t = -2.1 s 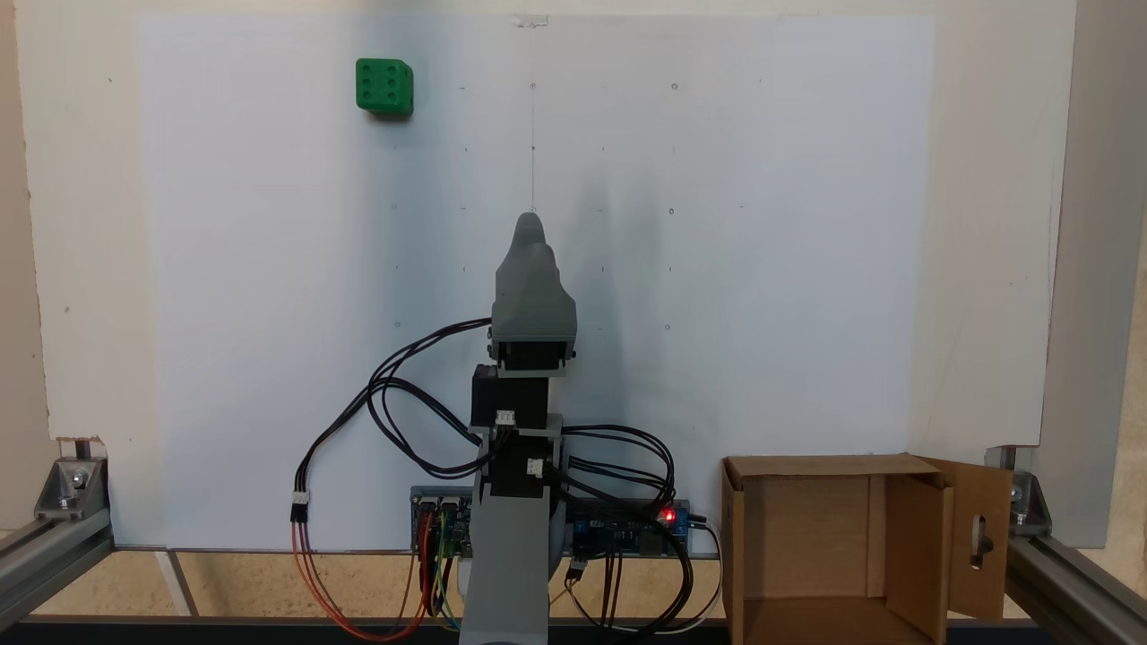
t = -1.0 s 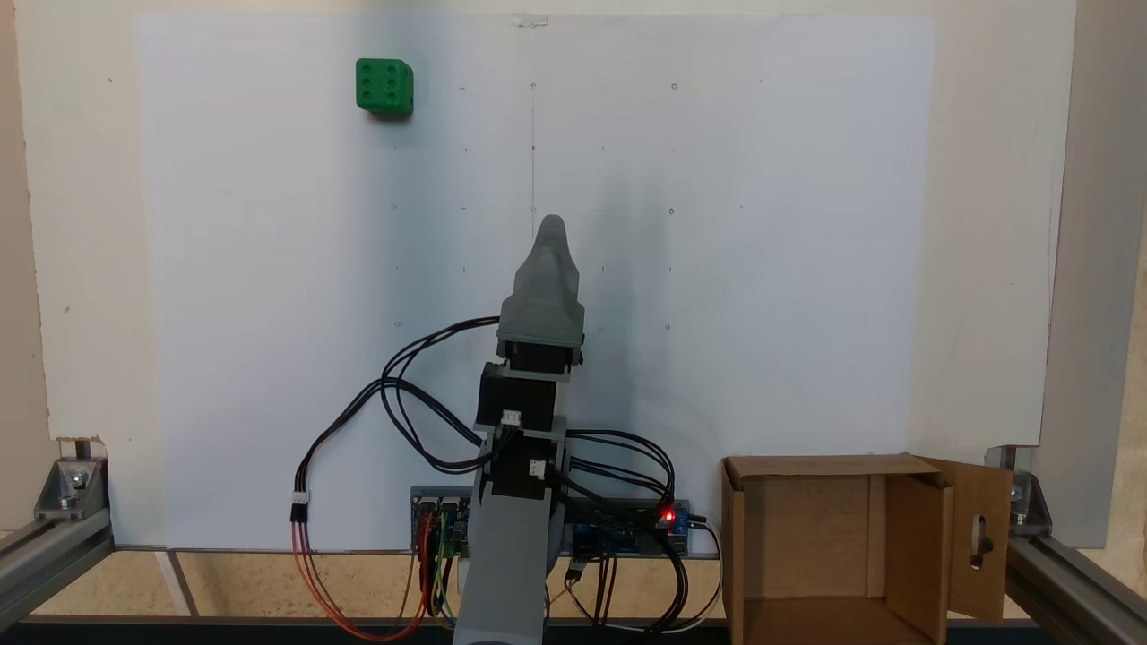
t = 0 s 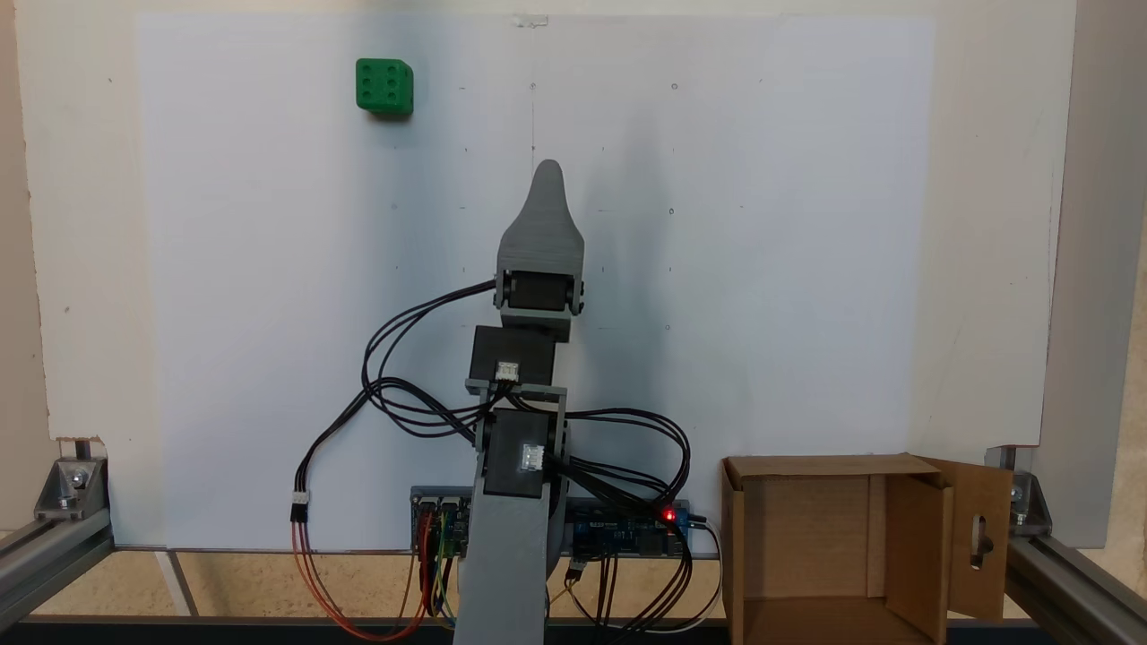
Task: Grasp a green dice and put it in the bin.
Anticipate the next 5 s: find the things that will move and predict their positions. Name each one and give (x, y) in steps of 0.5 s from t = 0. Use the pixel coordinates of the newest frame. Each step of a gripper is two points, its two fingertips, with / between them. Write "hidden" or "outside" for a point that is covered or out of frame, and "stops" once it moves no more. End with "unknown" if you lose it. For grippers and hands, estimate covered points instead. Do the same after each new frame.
gripper: (537, 173)/(542, 178) (533, 122)/(528, 179) (417, 56)/(421, 141) outside/(357, 70) outside/(316, 34) outside/(319, 37) outside/(323, 38) outside/(326, 34) outside/(338, 30) outside/(342, 27) outside/(349, 35)

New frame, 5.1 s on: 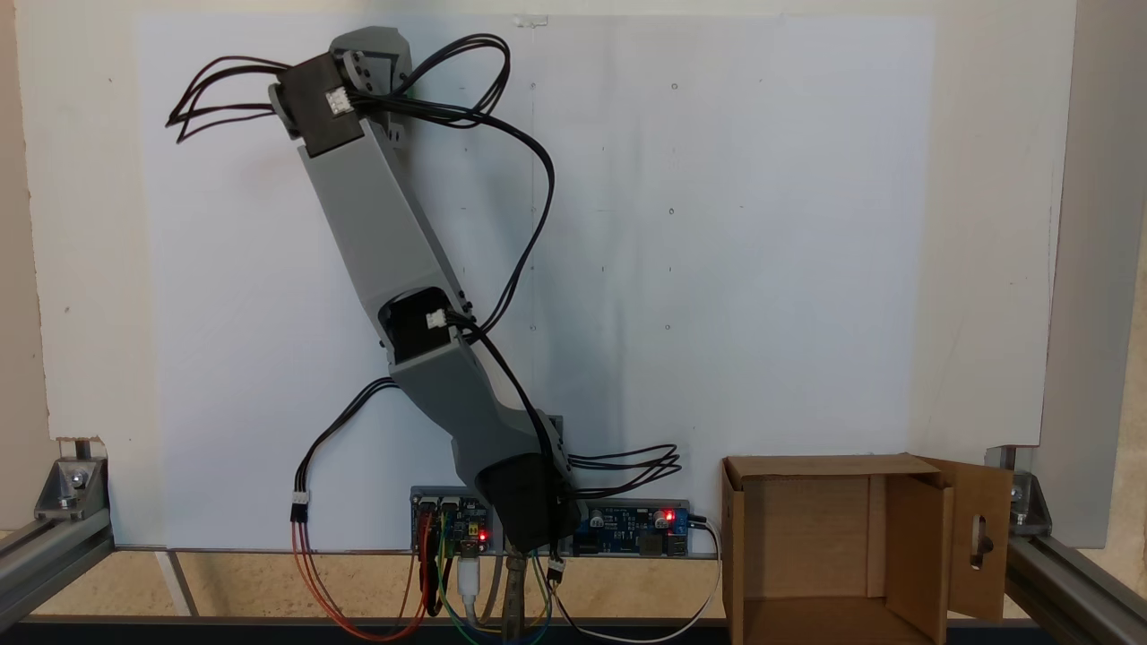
green dice: (384, 88) (384, 88) (385, 91) hidden hidden (792, 382) (813, 438) (835, 493) (848, 527) stops
gripper: outside/(349, 33) outside/(350, 24) outside/(359, 25) (355, 12)/(355, 58) (713, 121)/(689, 153) (969, 460)/(924, 466) (970, 572)/(929, 572) (999, 588)/(913, 586) (1033, 470)/(929, 464) (635, 73)/(605, 133) (512, 93)/(509, 130)

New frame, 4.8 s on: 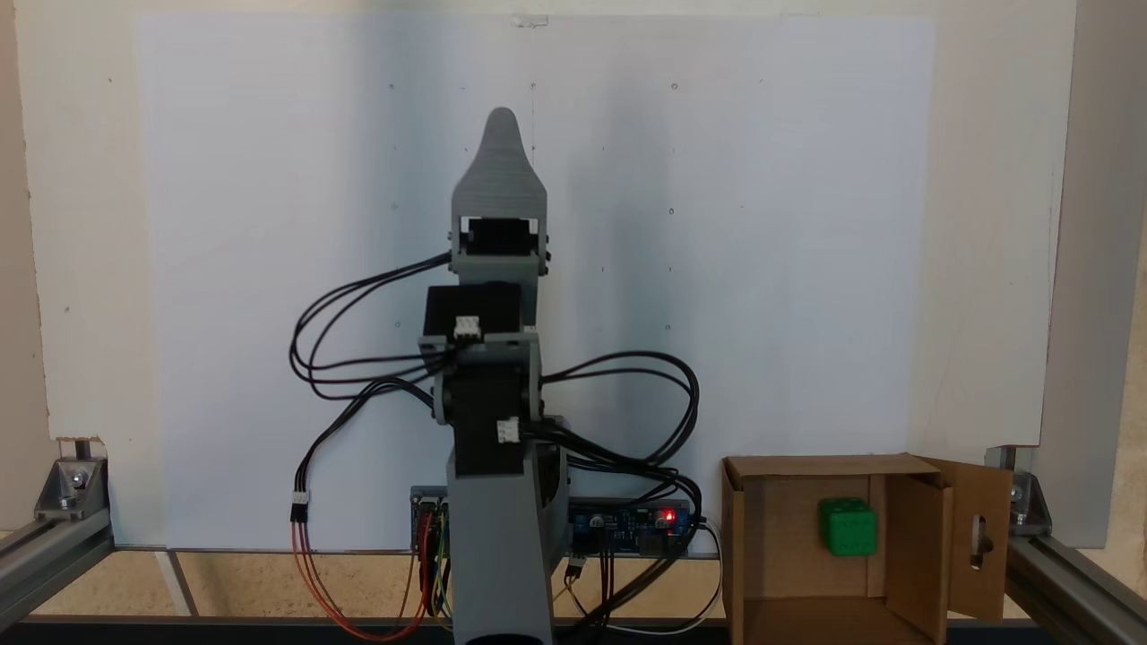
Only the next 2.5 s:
gripper: (482, 61)/(486, 117) (524, 151)/(520, 166) (553, 192)/(547, 172) (547, 266)/(544, 221) (542, 318)/(541, 264) (540, 341)/(539, 282)

